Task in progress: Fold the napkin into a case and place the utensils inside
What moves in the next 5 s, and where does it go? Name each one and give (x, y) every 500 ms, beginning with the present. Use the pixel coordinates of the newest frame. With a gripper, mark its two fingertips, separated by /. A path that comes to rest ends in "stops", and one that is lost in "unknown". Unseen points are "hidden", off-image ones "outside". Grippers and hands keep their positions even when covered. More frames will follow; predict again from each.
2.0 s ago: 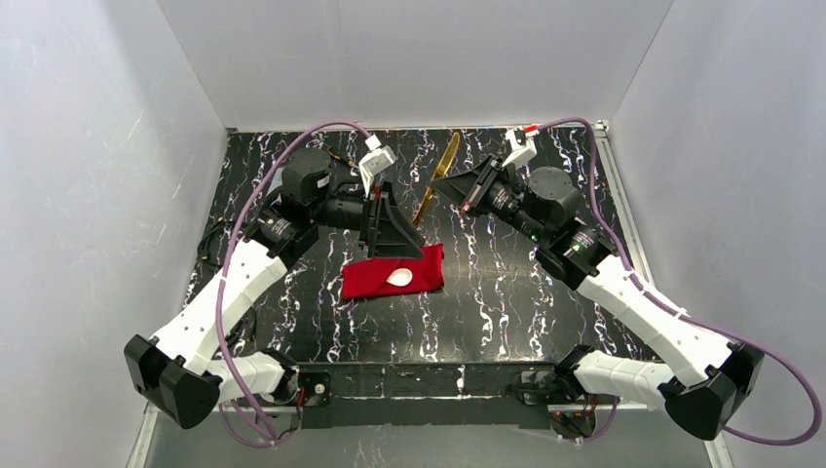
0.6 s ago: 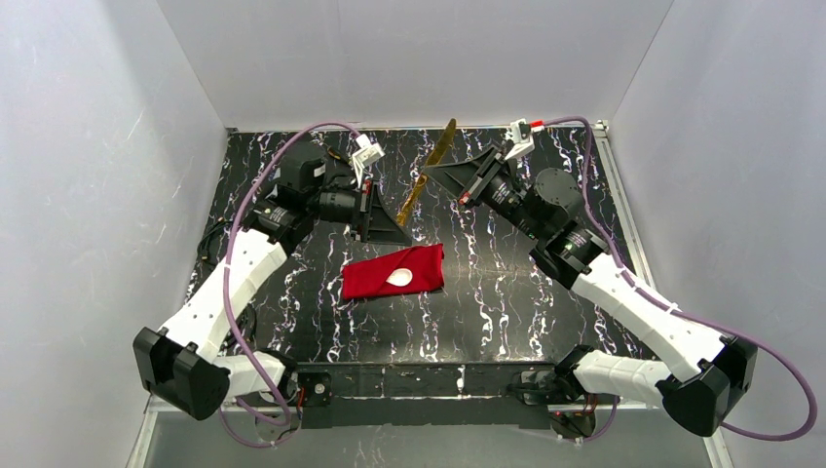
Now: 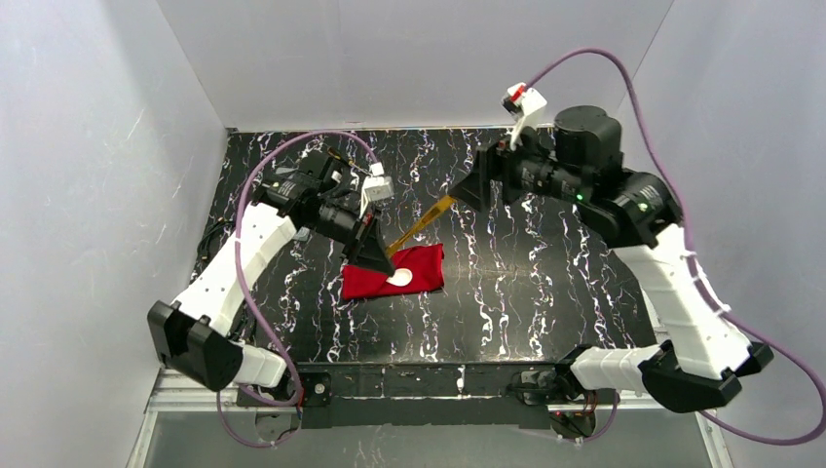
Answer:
gold knife: (427, 219) (418, 266) (421, 271) (426, 274) (437, 276) (452, 269) (450, 266) (447, 264) (446, 261) (441, 263) (427, 262)
left gripper: (391, 274)/(395, 268) (367, 298)/(372, 292) (367, 299)/(373, 293) (364, 304)/(370, 298) (354, 296)/(361, 292) (341, 268)/(350, 264) (339, 277)/(352, 269) (340, 286)/(356, 273) (353, 287)/(363, 274) stops
right gripper: (449, 195)/(454, 190) (420, 267)/(425, 261) (415, 276)/(420, 269) (417, 280)/(422, 273) (433, 282)/(437, 274) (449, 274)/(452, 266) (446, 270)/(450, 263) (444, 267)/(447, 261) (441, 265)/(445, 259) (434, 268)/(438, 261) (418, 266)/(422, 260)

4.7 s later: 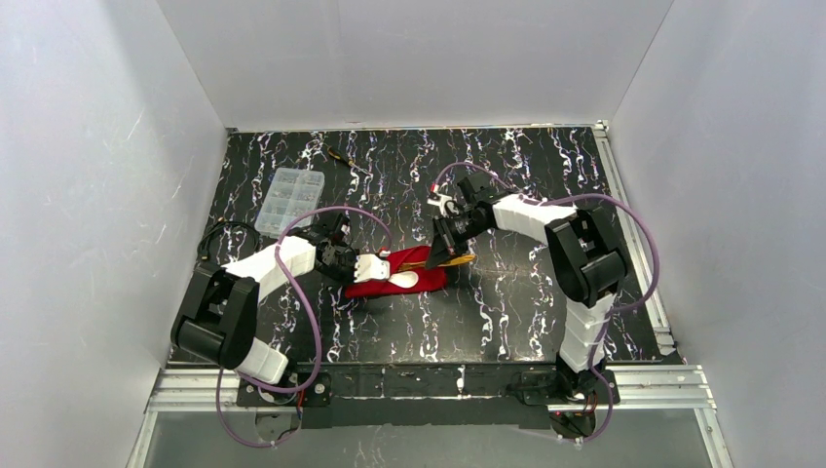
gold knife: (435, 262) (420, 262) (413, 265) (417, 269) stops
right gripper: (427, 268)/(431, 261) (409, 265)/(413, 259) (399, 266)/(405, 256) (432, 247)/(440, 234) (450, 261)/(456, 249) (450, 276)/(453, 268) stops

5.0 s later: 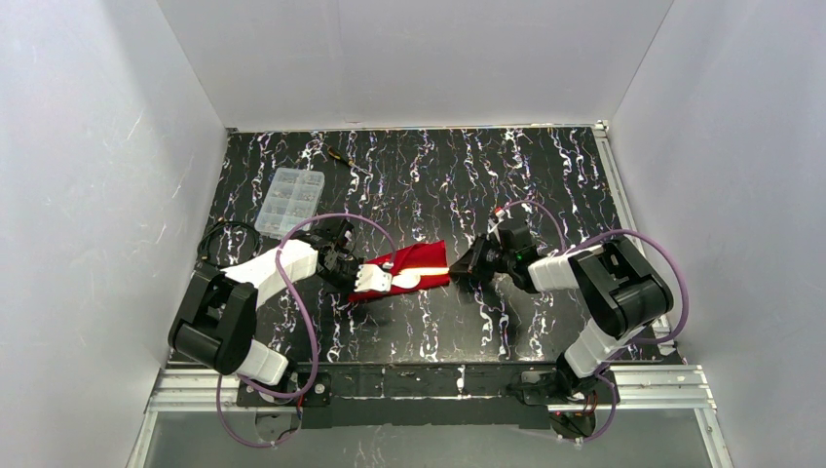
gold knife: (419, 271) (419, 270) (419, 267) (417, 263) (415, 261) (404, 263) (399, 249) stops
red folded napkin: (399, 271) (399, 271) (399, 271) (399, 269) (398, 268) (393, 261) (389, 257) stops
left gripper: (355, 295)/(365, 283) (355, 295)/(365, 283) (355, 295)/(365, 283) (355, 295)/(365, 283) (355, 295)/(365, 283) (355, 296)/(365, 285) (353, 299)/(364, 286) (346, 300)/(363, 278) (333, 277)/(358, 263) (311, 260)/(326, 246) (310, 256)/(320, 238)
right gripper: (448, 273)/(449, 268) (447, 271)/(449, 266) (445, 267)/(447, 262) (442, 260)/(443, 255) (438, 257)/(439, 252) (429, 261)/(430, 256) (423, 241)/(423, 234) (420, 248)/(416, 236) (432, 222)/(424, 212) (520, 246)/(512, 240) (550, 245)/(546, 233)

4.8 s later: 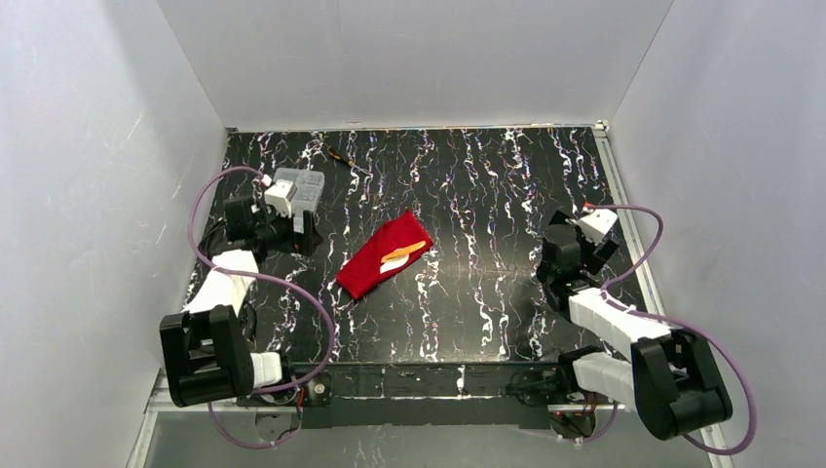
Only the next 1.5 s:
right gripper: (549, 242)/(545, 230) (554, 250)/(548, 240) (544, 259)/(532, 253) (540, 260)/(527, 255)

